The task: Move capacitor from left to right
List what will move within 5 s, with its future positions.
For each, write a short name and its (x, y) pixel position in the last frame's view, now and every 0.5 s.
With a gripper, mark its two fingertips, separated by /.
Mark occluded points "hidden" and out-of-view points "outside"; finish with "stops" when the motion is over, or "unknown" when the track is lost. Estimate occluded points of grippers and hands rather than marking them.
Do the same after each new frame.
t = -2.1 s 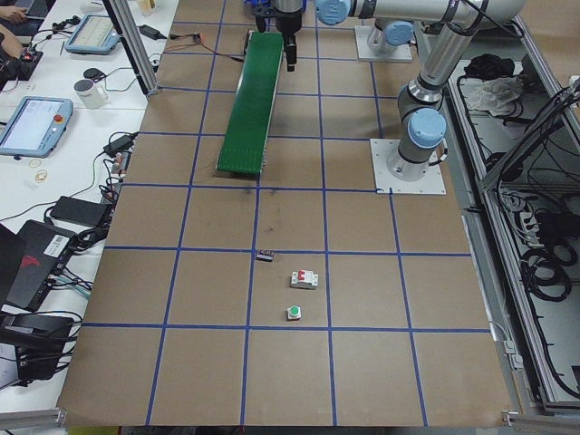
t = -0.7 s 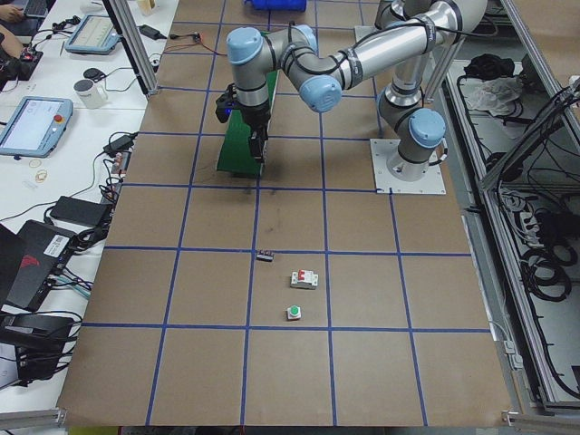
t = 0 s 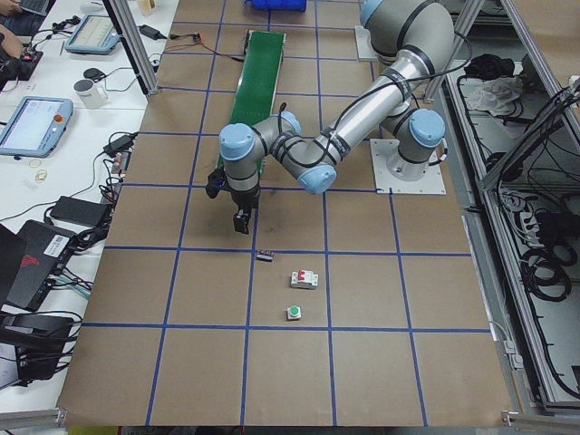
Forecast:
small dark cylindrical capacitor: (265, 256) (265, 256) (265, 256) (265, 256) (265, 256) (265, 256) (264, 256) (260, 235) (255, 202) (251, 169) (248, 143)
robot's left gripper: (246, 232)/(255, 209) (250, 255)/(257, 231) (253, 262)/(260, 238) (255, 265)/(262, 241) (257, 266)/(263, 243) (263, 268)/(268, 247) (264, 265)/(267, 251) (265, 261)/(267, 252) (259, 231)/(261, 222) (251, 176)/(253, 168) (250, 148)/(251, 141)

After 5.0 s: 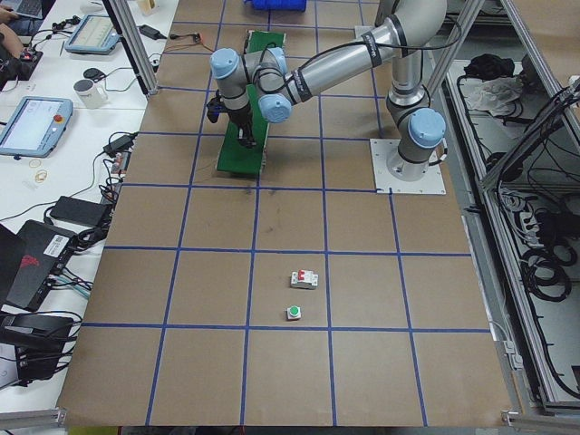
small dark cylindrical capacitor: (247, 141) (243, 138) (239, 135) (237, 135) (236, 135) (238, 129) (240, 122) (242, 115) (244, 108) (246, 100) (248, 91)
robot's left gripper: (250, 148)/(251, 140) (247, 142)/(248, 135) (243, 140)/(244, 133) (238, 141)/(239, 134) (237, 141)/(239, 134) (237, 141)/(239, 132) (244, 122)/(245, 108) (263, 90)/(264, 73) (272, 71)/(273, 53) (271, 67)/(272, 50) (264, 65)/(265, 47)
robot's right gripper: outside outside outside outside outside outside outside (273, 7)/outside (264, 30)/(264, 19) (267, 40)/(266, 32) (268, 46)/(268, 40)

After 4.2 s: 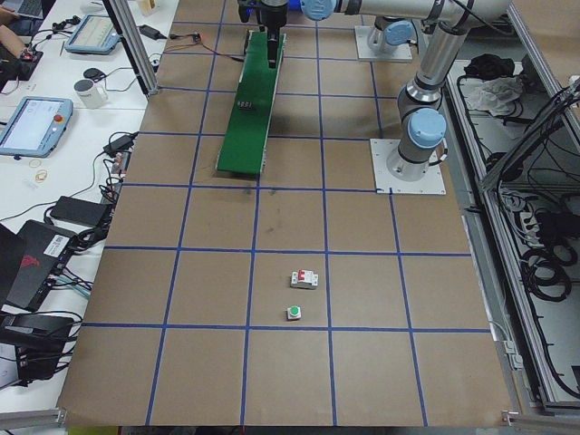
small dark cylindrical capacitor: (245, 105) (247, 97) (248, 88) (250, 80) (252, 73) (254, 65) (255, 59) (255, 53) hidden hidden hidden
robot's right gripper: (265, 32)/(265, 22) (267, 42)/(267, 35) (267, 47)/(268, 42) (265, 47)/(266, 42) (263, 47)/(266, 42) (261, 48)/(265, 42) (259, 52)/(264, 46) (260, 56)/(264, 50) (262, 47)/(263, 43) (262, 8)/(262, 3) outside

